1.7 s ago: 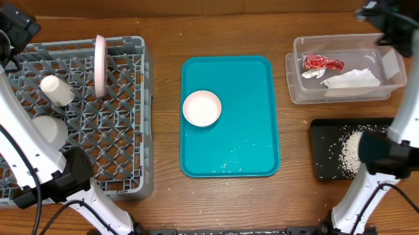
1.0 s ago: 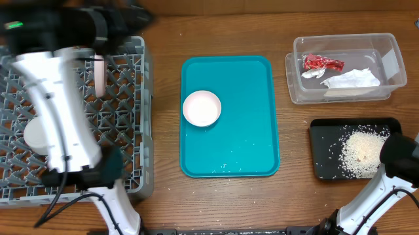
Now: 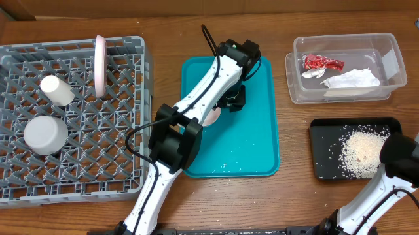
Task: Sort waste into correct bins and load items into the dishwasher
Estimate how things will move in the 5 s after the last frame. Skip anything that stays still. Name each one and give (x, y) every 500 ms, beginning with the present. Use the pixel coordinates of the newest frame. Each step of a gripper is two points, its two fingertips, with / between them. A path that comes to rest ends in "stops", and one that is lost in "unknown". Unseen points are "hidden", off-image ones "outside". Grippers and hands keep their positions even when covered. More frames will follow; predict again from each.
small pink bowl: (202, 108) (202, 97) (192, 90) (141, 100) (103, 109) (111, 113) (111, 116) (108, 120) (106, 123) (102, 133) (97, 148)
robot's left gripper: (215, 109)/(230, 110) (221, 109)/(221, 109) (211, 73)/(212, 73) (128, 84)/(128, 84) (103, 99)/(103, 99) (111, 109)/(111, 109) (106, 112)/(106, 112) (104, 114)/(104, 114) (103, 117)/(103, 117) (88, 133)/(93, 116) (46, 133)/(52, 124)

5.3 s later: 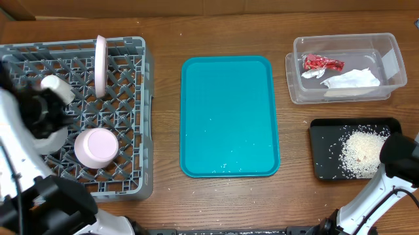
robot's left gripper: (76, 121)/(76, 121) (96, 140)/(96, 140) (77, 153)/(77, 153) (51, 119)/(62, 106) (50, 123)/(76, 89) (53, 121)/(77, 88) (54, 121)/(78, 88) (49, 137)/(91, 110) (85, 143)/(120, 127) (90, 147)/(124, 133) (98, 138)/(133, 130)

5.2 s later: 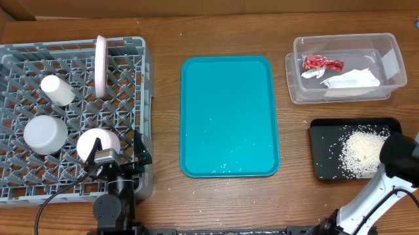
robot's left gripper: (100, 139)/(135, 131) (106, 142)/(140, 135) stops
robot's right gripper: outside outside outside outside outside outside outside outside outside (341, 80)/(380, 83) (310, 119)/(350, 110)

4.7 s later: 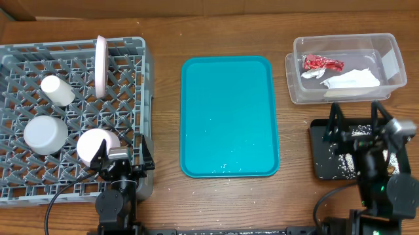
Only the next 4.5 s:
robot's right gripper: (334, 100)/(373, 99) (306, 124)/(344, 115) (309, 127)/(348, 121) (310, 128)/(347, 126) (309, 131)/(345, 131) stops

